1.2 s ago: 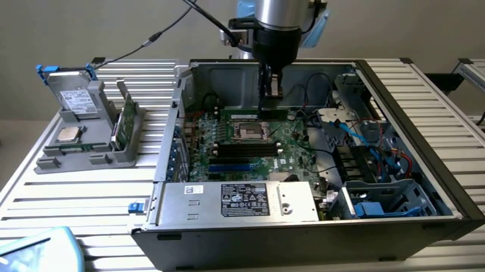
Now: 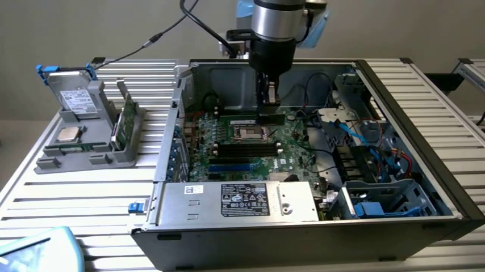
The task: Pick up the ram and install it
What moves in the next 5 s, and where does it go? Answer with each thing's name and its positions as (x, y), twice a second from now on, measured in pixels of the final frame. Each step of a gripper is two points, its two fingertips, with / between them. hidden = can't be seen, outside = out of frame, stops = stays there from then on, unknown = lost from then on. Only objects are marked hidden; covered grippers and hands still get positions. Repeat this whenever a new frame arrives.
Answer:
green RAM stick: (252, 121) (251, 124) (250, 126) (248, 129) (247, 132) (247, 133) (246, 135) (245, 137) stops
gripper: (261, 120)/(262, 121) (256, 121)/(257, 122) (256, 124)/(256, 125) (256, 128)/(256, 129) (256, 132)/(256, 133) (256, 133)/(256, 134) (255, 134)/(256, 136) (254, 137)/(254, 138) stops

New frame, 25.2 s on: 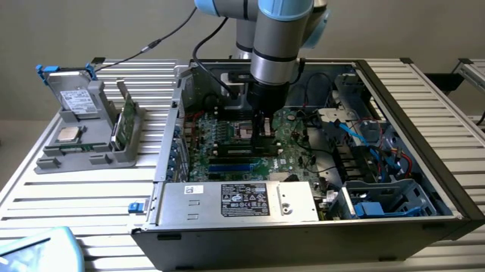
gripper: (255, 146)/(257, 151) (255, 142)/(257, 153) (254, 140)/(256, 151) (250, 137)/(252, 148) (247, 136)/(249, 147) (248, 140)/(248, 143) (248, 142)/(248, 142) (248, 142)/(248, 142) (248, 142)/(248, 142) (248, 142)/(248, 142) (254, 142)/(254, 143)

